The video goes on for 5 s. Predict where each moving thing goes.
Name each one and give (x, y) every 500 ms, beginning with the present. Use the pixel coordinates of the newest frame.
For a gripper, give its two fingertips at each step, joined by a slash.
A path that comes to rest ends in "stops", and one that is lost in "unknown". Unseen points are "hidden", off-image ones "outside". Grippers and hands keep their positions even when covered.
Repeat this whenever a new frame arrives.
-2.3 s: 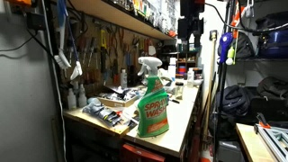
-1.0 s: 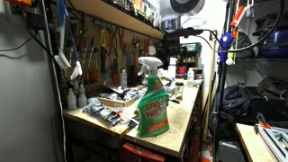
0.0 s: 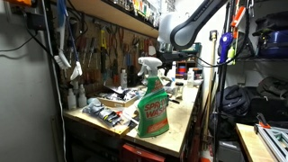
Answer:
clear cup with blue rim: hidden hidden hidden hidden hidden hidden hidden hidden hidden (144, 85) (149, 81)
gripper: (165, 76)/(153, 78) (160, 78)/(149, 80) (157, 79)/(150, 84) (157, 79)/(149, 83) (154, 84)/(148, 88) (153, 87)/(146, 90) (151, 91)/(146, 92) (149, 92)/(145, 94) (146, 93)/(145, 93) (145, 85)/(144, 85) (149, 77)/(148, 78)

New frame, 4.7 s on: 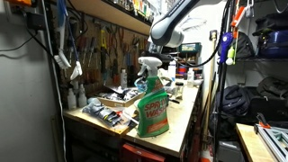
clear cup with blue rim: (144, 85) (151, 80) (154, 79) (155, 79) (156, 79) (157, 80) (155, 80) (153, 80) (158, 79) (164, 78) (164, 78)
gripper: (145, 81)/(144, 81) (153, 77)/(153, 78) (156, 79)/(156, 80) (156, 77)/(156, 78) (155, 77)/(155, 78) (156, 75)/(156, 76) (153, 72)/(153, 74) (151, 72)/(151, 74) (154, 73)/(154, 74) (163, 69)/(163, 71) (162, 70)/(161, 72)

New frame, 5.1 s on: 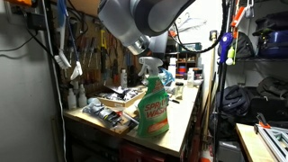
clear cup with blue rim: (164, 77) (162, 76) (159, 74) (158, 76) (161, 78) (161, 78) (159, 77) (153, 79) (145, 82) (140, 83) (149, 83)
gripper: (161, 70)/(161, 72) (159, 68)/(159, 70) (157, 67)/(157, 69) (155, 69)/(155, 70) (156, 73)/(156, 75) (157, 73)/(156, 75) (154, 71)/(154, 73) (153, 72)/(153, 74) (145, 76)/(144, 78) (140, 77)/(139, 78) (151, 76)/(150, 77)

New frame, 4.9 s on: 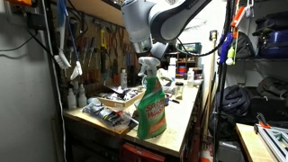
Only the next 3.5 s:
clear cup with blue rim: (149, 83) (147, 81) (146, 79) (145, 82) (145, 88) (147, 93) hidden hidden
gripper: (150, 76)/(150, 77) (149, 76)/(148, 77) (147, 75)/(147, 75) (147, 77)/(146, 78) (146, 84)/(145, 85) (144, 88)/(143, 88) (145, 91)/(144, 91) (146, 86)/(140, 86)

